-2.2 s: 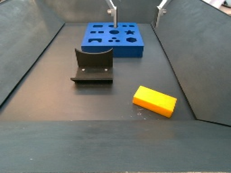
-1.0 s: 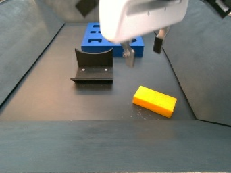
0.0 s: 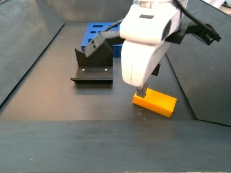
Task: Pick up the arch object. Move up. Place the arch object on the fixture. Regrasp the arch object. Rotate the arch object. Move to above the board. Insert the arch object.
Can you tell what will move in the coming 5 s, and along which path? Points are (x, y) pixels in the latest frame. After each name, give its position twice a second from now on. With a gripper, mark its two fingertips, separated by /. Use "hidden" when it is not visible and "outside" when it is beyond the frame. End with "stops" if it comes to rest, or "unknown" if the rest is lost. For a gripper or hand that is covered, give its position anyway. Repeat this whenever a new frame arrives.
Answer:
yellow arch block: (154, 101) (154, 101) (154, 101) (154, 101) (154, 101) (153, 100) (153, 98) (155, 92) (157, 84) (159, 75) (162, 65)
gripper: (142, 93)/(153, 75) (142, 103)/(153, 84) (143, 106)/(153, 87) (143, 108)/(153, 90) (145, 103)/(150, 95) (144, 102)/(149, 94) (144, 101)/(148, 93) (145, 94)/(150, 86) (146, 86)/(151, 78) (147, 76)/(153, 68) (150, 66)/(155, 58)

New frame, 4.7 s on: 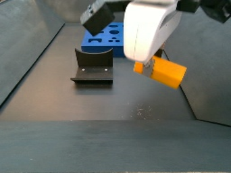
yellow arch block: (160, 71) (164, 60) (168, 43) (145, 32) (131, 29) (114, 28) (108, 23) (103, 20) (98, 20) (96, 25) (97, 39)
gripper: (148, 72)/(154, 64) (151, 60)/(157, 53) (154, 45)/(160, 39) (133, 33)/(143, 29) (117, 28)/(131, 27) (107, 26)/(121, 27) (100, 18)/(114, 19) (96, 16)/(110, 17) (91, 15)/(105, 16) (87, 17)/(101, 18) (90, 35)/(103, 35)

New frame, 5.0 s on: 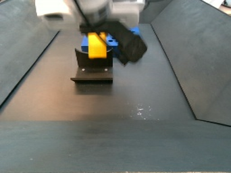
yellow arch block: (97, 39) (95, 58) (95, 59) (94, 61) stops
gripper: (90, 35)/(103, 35) (89, 51)/(100, 51) (79, 54)/(105, 54) (76, 41)/(104, 41) (73, 25)/(103, 25) (74, 4)/(105, 3) (75, 6)/(105, 4) (76, 8)/(106, 4) (75, 7)/(106, 5) (76, 6)/(108, 4) (75, 5)/(108, 2)

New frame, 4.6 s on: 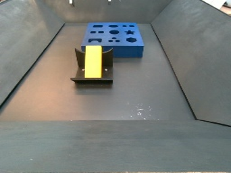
yellow arch block: (93, 62) (93, 62) (93, 62) (93, 62) (93, 62) (95, 61) (103, 54) (117, 39) (134, 22) (155, 3) (166, 1)
gripper: (75, 6)/(108, 4) (75, 5)/(108, 2) (80, 28)/(110, 24) (82, 42)/(110, 39) (83, 54)/(109, 52) (87, 58)/(103, 57) (97, 51)/(109, 49) (109, 36)/(122, 35) (125, 19)/(139, 18) outside outside

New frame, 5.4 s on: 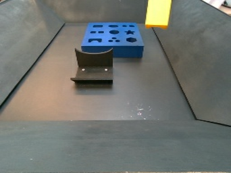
yellow arch block: (160, 5) (156, 8) (160, 9) (161, 9) (162, 9) (161, 9) (161, 9) (161, 9) (162, 8) (162, 8) (161, 16)
gripper: outside outside outside outside/(167, 0) outside outside outside outside outside outside (169, 8)/(154, 7)

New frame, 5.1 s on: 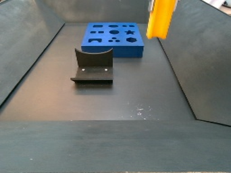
yellow arch block: (161, 18) (158, 32) (155, 43) (153, 53) (152, 60) stops
gripper: (168, 11)/(154, 11) (164, 27)/(151, 26) (161, 39)/(148, 39) (158, 49)/(147, 48) (165, 45)/(139, 44) (169, 34)/(141, 34) (166, 33)/(144, 36) (162, 31)/(148, 38) (158, 30)/(153, 40) (153, 29)/(158, 40) (149, 29)/(163, 40)

